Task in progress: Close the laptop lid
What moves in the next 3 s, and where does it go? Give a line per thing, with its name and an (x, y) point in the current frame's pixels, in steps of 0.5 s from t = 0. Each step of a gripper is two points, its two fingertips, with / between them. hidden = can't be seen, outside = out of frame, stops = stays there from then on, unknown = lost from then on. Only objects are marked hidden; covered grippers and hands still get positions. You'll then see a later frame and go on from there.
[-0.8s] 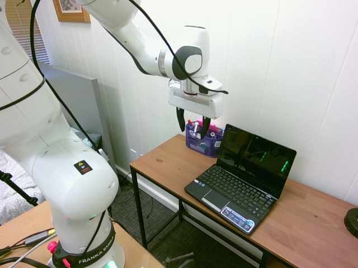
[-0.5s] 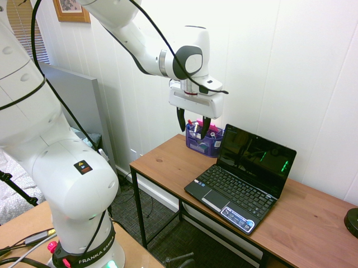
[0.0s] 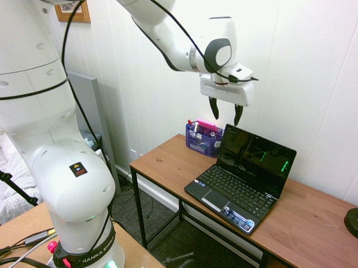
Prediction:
gripper: (237, 124)/(220, 118) (262, 124)/(245, 117) (268, 134)/(253, 127) (265, 136)/(257, 131) (261, 137)/(259, 136) (256, 141)/(256, 141) (247, 150)/(247, 150)

